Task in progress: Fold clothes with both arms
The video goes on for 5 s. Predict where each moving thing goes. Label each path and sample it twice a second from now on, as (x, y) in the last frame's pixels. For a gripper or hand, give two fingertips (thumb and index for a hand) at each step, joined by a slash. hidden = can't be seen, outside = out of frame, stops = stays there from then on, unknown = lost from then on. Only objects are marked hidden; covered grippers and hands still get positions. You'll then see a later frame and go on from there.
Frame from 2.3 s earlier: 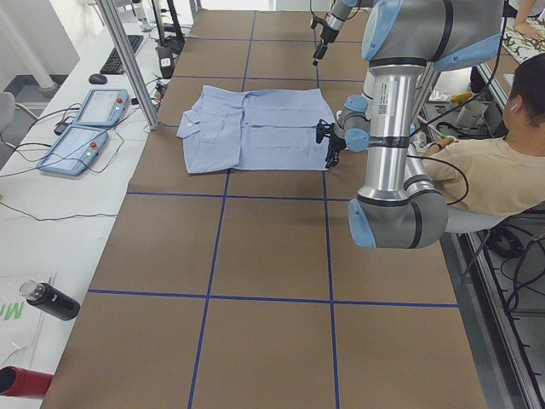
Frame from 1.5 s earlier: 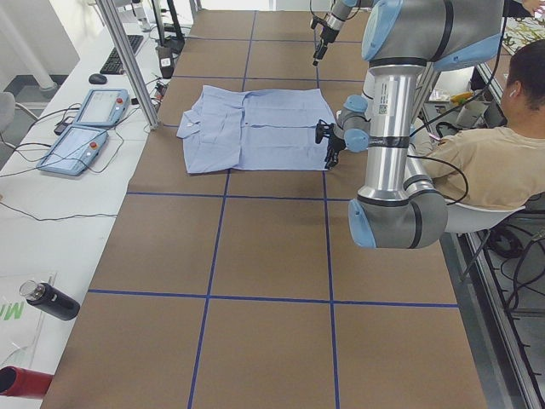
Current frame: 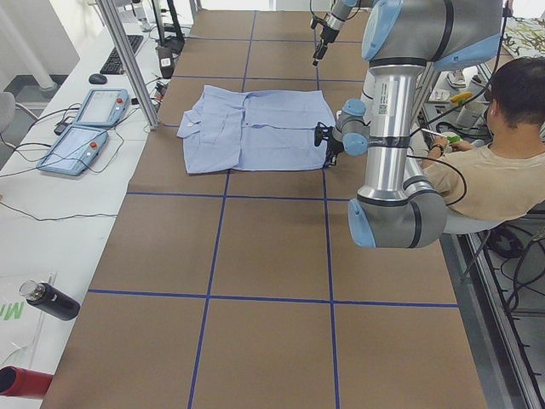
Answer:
light blue shirt: (255, 130) (255, 129) (255, 129) (255, 129) (255, 129) (255, 129) (255, 128) (259, 126) (268, 123) (268, 123) (258, 127)
person's right hand: (444, 141)/(447, 137) (459, 135)/(463, 130) (475, 128)/(480, 123) (483, 125)/(488, 120) stops
robot's left gripper: (325, 168)/(325, 167) (325, 162)/(325, 162) (324, 160)/(324, 160) (324, 157)/(324, 157) (323, 157)/(323, 156) (322, 157)/(322, 156) (322, 157)/(322, 157) (323, 148)/(323, 148) (338, 123)/(338, 123) (328, 125)/(328, 125) (278, 132)/(278, 132)
robot's right gripper: (313, 68)/(313, 61) (313, 69)/(313, 62) (312, 77)/(313, 71) (314, 84)/(315, 79) (319, 89)/(319, 87) (320, 96)/(320, 93) (319, 96)/(319, 96) (318, 86)/(318, 86) (326, 64)/(326, 64) (321, 53)/(321, 53) (285, 64)/(286, 64)

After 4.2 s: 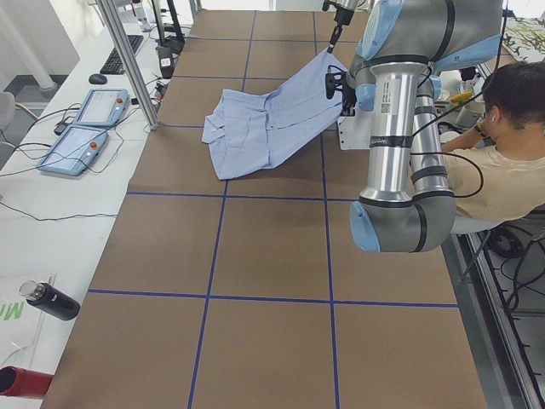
light blue shirt: (272, 121) (263, 125) (254, 129) (247, 132) (245, 133) (243, 133) (242, 134) stops
person's right hand: (485, 125)/(490, 120) (485, 125)/(490, 120) (485, 125)/(490, 120) (482, 127)/(487, 122) (473, 132)/(478, 127) (463, 137)/(469, 133) (456, 141)/(462, 136) (451, 143)/(456, 138) (446, 144)/(450, 140) stops
robot's left gripper: (342, 117)/(342, 116) (304, 132)/(304, 132) (262, 127)/(262, 127) (234, 129)/(234, 128) (218, 156)/(218, 156) (212, 162)/(212, 162) (208, 161)/(210, 156) (214, 160)/(224, 144) (245, 173)/(252, 155) (266, 175)/(271, 158) (270, 170)/(272, 164)
robot's right gripper: (328, 56)/(328, 56) (306, 61)/(306, 61) (272, 57)/(272, 57) (250, 58)/(250, 58) (234, 80)/(234, 80) (228, 77)/(228, 77) (225, 79)/(227, 77) (228, 75)/(233, 68) (232, 72)/(237, 64) stops

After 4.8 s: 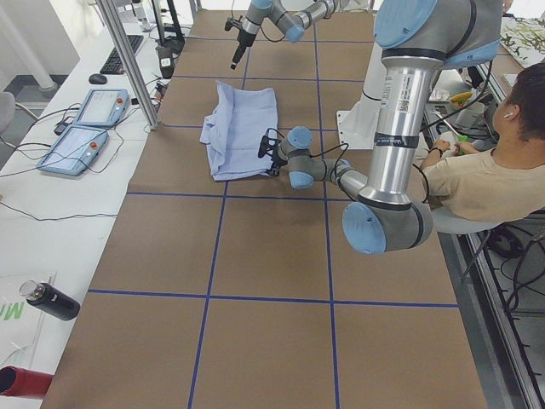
light blue shirt: (241, 133) (236, 137) (231, 141) (227, 146) (220, 147) (220, 147) (220, 147) (220, 147) (220, 147) (221, 147) (224, 146)
person's right hand: (445, 145)/(450, 141) (450, 143)/(452, 139) (454, 142)/(454, 137) (459, 141)/(456, 135) (461, 131)/(455, 126) (464, 131)/(457, 127) stops
robot's left gripper: (269, 174)/(273, 160) (271, 168)/(271, 167) (245, 180)/(245, 180) (186, 188)/(186, 188) (166, 166)/(168, 163) (167, 165)/(176, 151) (173, 167)/(183, 151) stops
robot's right gripper: (233, 72)/(237, 65) (234, 73)/(238, 66) (237, 78)/(241, 70) (240, 81)/(244, 74) (245, 84)/(249, 77) (254, 96)/(261, 90) (269, 108)/(278, 103) (269, 116)/(278, 111) (266, 123)/(275, 118) (266, 126)/(273, 122) (268, 126)/(271, 124)

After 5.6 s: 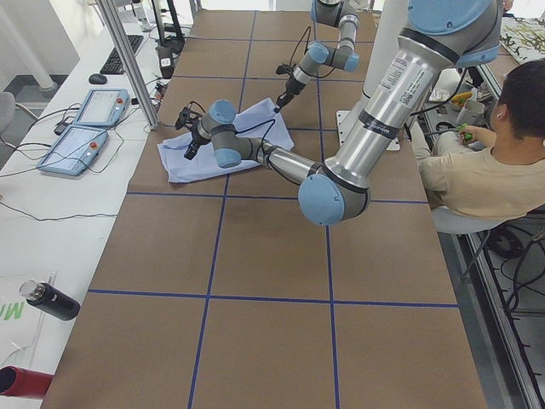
light blue shirt: (227, 145) (231, 143) (235, 142) (236, 141) (236, 141) (238, 140) (250, 136) (263, 132) (271, 131) (269, 135) (261, 138)
person's right hand: (466, 135)/(458, 130) (466, 133)/(459, 128) (466, 132)/(459, 126) (462, 134)/(455, 129) (457, 137)/(451, 132) (453, 140)/(446, 135) stops
robot's left gripper: (187, 156)/(196, 139) (246, 146)/(248, 125) (284, 148)/(278, 129) (299, 150)/(291, 136) (301, 150)/(293, 136) (298, 145)/(293, 137) (297, 131)/(297, 130) (311, 106)/(311, 105) (316, 100)/(316, 99) (297, 116)/(297, 115) (267, 119)/(267, 118)
robot's right gripper: (275, 114)/(276, 114) (283, 110)/(283, 110) (281, 108)/(281, 108) (276, 104)/(277, 104) (276, 103)/(276, 103) (276, 103)/(276, 103) (278, 101)/(278, 101) (302, 88)/(302, 88) (311, 81)/(311, 81) (286, 87)/(287, 87) (262, 91)/(262, 91)

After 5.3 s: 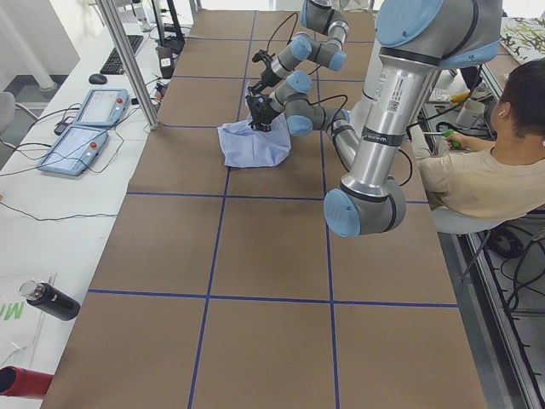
light blue shirt: (255, 140) (250, 141) (245, 142) stops
robot's left gripper: (251, 127)/(251, 127) (234, 143)/(233, 142) (222, 152)/(222, 151) (214, 156)/(213, 148) (215, 152)/(218, 134) (232, 160)/(242, 144) (232, 206)/(248, 188) (240, 269)/(251, 242) (260, 291)/(267, 261) (271, 291)/(276, 261) (267, 288)/(273, 258)
robot's right gripper: (248, 101)/(248, 101) (234, 113)/(234, 113) (232, 119)/(232, 119) (224, 117)/(229, 111) (221, 105)/(228, 96) (238, 60)/(239, 50) (257, 19)/(253, 11) (281, 6)/outside (290, 4)/outside stops

